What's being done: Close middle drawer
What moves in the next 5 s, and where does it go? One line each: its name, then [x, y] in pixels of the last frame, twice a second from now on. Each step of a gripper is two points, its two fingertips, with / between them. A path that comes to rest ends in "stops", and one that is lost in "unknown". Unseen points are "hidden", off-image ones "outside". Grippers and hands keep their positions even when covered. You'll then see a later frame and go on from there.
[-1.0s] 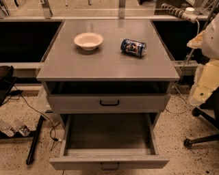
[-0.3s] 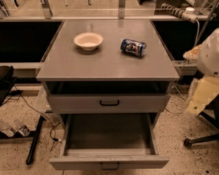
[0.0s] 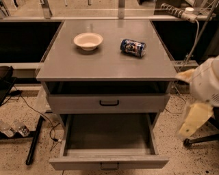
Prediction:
robot gripper: [176, 76]/[179, 136] [164, 108]/[167, 148] [159, 136]/[161, 148] [156, 140]/[157, 146] [150, 147]/[151, 152] [147, 154]/[148, 158] [146, 162]/[146, 165] [147, 156]/[146, 160] [145, 157]/[144, 161] [141, 160]/[141, 163] [139, 163]/[139, 166]

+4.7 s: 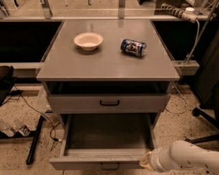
gray drawer with black handle: [109, 141] [109, 140] [109, 139] [109, 139] [109, 138] [110, 130] [110, 122] [110, 117] stops
robot gripper: [140, 161]/[140, 164] [138, 163]/[139, 167] [138, 164]/[138, 168] [137, 163]/[137, 170] [138, 160]/[137, 174] [135, 152]/[134, 164] [132, 144]/[131, 152] [130, 138]/[130, 143] [129, 133]/[129, 137] [129, 131]/[129, 134] [130, 128]/[129, 143]

